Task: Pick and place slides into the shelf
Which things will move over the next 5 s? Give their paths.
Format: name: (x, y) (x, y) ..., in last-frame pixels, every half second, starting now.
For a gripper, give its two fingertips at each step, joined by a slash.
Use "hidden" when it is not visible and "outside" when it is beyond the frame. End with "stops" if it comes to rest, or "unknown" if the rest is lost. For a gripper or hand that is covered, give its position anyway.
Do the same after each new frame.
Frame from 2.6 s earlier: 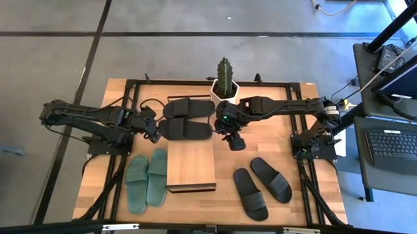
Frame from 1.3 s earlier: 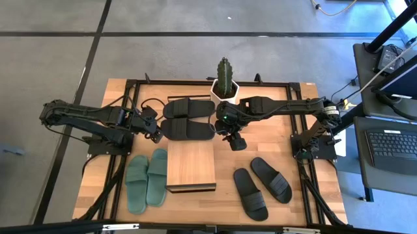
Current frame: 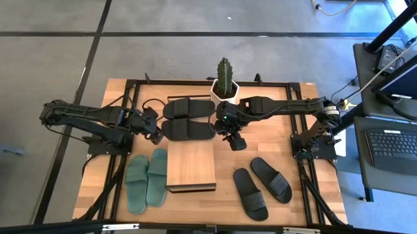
black slide with ribbed strap: (271, 180) (271, 180) (271, 180) (271, 180) (271, 180) (271, 180) (271, 180) (271, 180) (269, 180) (266, 181) (261, 182)
robot's left gripper: (156, 124)/(162, 130) (150, 123)/(156, 129) (147, 112)/(154, 119) (143, 109)/(150, 116) stops
robot's right gripper: (223, 140)/(220, 132) (223, 140)/(221, 132) (223, 140)/(220, 132) (225, 147)/(225, 139) (235, 157)/(238, 149) (246, 175)/(252, 170) (276, 195)/(281, 187) (288, 197)/(290, 188) (285, 189)/(285, 180) (278, 188)/(279, 180) (269, 194)/(272, 186)

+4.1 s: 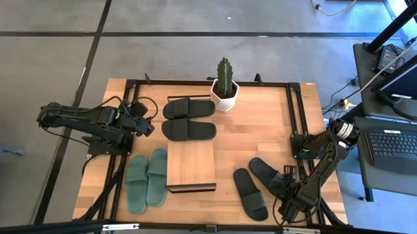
black slide with ribbed strap: (269, 180) (265, 181) (260, 182) (258, 182) (256, 177) (250, 167) (242, 159) (239, 153) (237, 149) stops
black slide with ribbed strap: (251, 194) (248, 196) (245, 197) (243, 198) stops
robot's right gripper: (285, 189)/(285, 180) (276, 188)/(278, 180) (268, 196)/(270, 188) (266, 201)/(268, 192) (265, 194)/(268, 185) (260, 180)/(263, 172) (250, 168)/(251, 160) (245, 162)/(247, 155) (242, 160)/(244, 153) (242, 155)/(243, 153) (241, 154)/(241, 154)

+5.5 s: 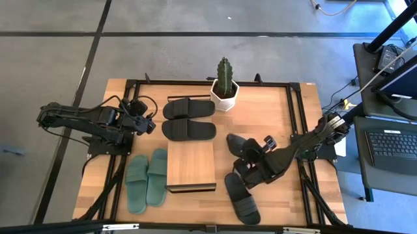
black slide with ribbed strap: (244, 149) (247, 148) (251, 147) (237, 151) (231, 158) (231, 161) stops
robot's right gripper: (247, 147)/(247, 147) (251, 146)/(251, 146) (260, 146)/(260, 146) (242, 152)/(242, 152) (239, 169)/(239, 169) (240, 176)/(240, 175) (245, 171)/(246, 170) (251, 148)/(252, 147) (240, 146)/(241, 145) (238, 144)/(238, 144) (238, 146)/(236, 141)

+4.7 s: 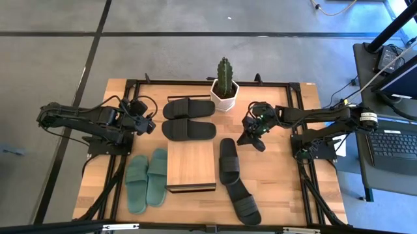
black slide with ribbed strap: (229, 161) (229, 161) (229, 161) (229, 161) (229, 161) (229, 161) (229, 161) (231, 155) (233, 143) (226, 141) (220, 138)
robot's right gripper: (237, 145)/(237, 143) (238, 150)/(236, 144) (233, 148)/(233, 141) (236, 153)/(235, 147) (234, 158)/(232, 152) (235, 165)/(233, 159) (234, 166)/(232, 161) (231, 162)/(231, 162) (235, 141)/(235, 140) (222, 138)/(222, 138) (217, 140)/(218, 139)

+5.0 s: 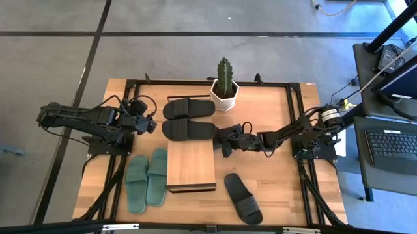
black slide with ribbed strap: (220, 138) (219, 139) (218, 139) (218, 139) (218, 139) (218, 139) (218, 139) (218, 139) (213, 140) (208, 142) (204, 142)
robot's right gripper: (217, 140)/(218, 139) (216, 141)/(218, 140) (216, 143)/(217, 141) (214, 145)/(216, 143) (219, 147)/(223, 142) (234, 136)/(238, 130) (246, 125)/(250, 119) (245, 133)/(248, 127) (238, 138)/(241, 132) (233, 144)/(236, 138) (227, 147)/(229, 140)

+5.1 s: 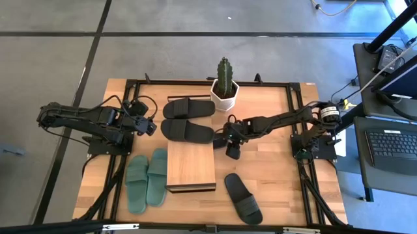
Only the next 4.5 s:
black slide with ribbed strap: (203, 142) (203, 142) (203, 142) (203, 142) (203, 142) (202, 142) (201, 142) (198, 143) (192, 144) (192, 144)
robot's right gripper: (228, 147)/(230, 140) (230, 142)/(231, 135) (229, 140)/(230, 133) (232, 146)/(232, 138) (230, 145)/(230, 137) (229, 144)/(229, 137) (227, 145)/(227, 138) (220, 145)/(220, 138) (222, 148)/(222, 141) (238, 173)/(234, 165)

